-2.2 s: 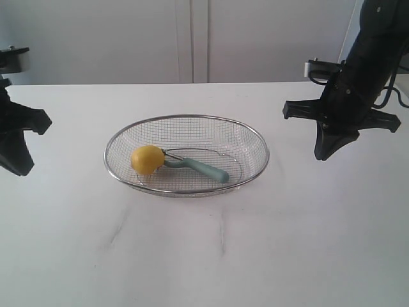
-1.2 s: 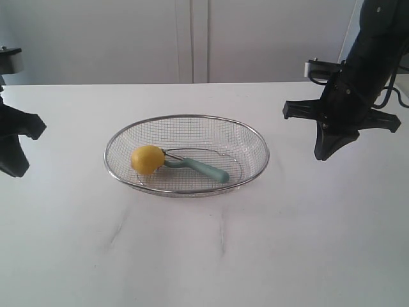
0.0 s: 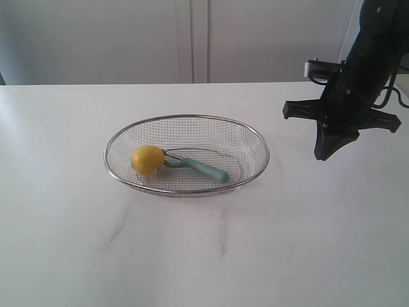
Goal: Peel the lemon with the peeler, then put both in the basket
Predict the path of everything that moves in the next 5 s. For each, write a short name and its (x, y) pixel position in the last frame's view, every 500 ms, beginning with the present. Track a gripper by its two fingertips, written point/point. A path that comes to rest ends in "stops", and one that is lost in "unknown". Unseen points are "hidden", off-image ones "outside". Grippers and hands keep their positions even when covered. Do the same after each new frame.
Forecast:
robot's right gripper: (319, 158)/(319, 158) (319, 158)/(319, 158) (319, 158)/(319, 158) (319, 158)/(319, 158) (319, 158)/(319, 158) (319, 158)/(319, 158) (315, 151)/(315, 151) (310, 135)/(310, 136) (308, 127)/(308, 127) (308, 126)/(308, 126) (309, 121)/(309, 121)

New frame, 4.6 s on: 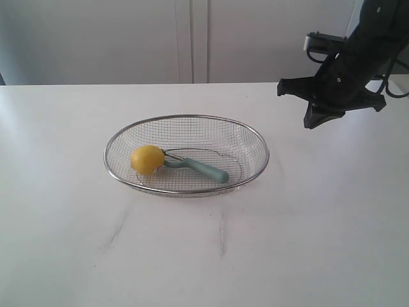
robot's right gripper: (308, 126)/(308, 126) (312, 113)/(312, 113) (333, 68)/(333, 68) (382, 81)/(383, 81) outside outside outside outside outside stops

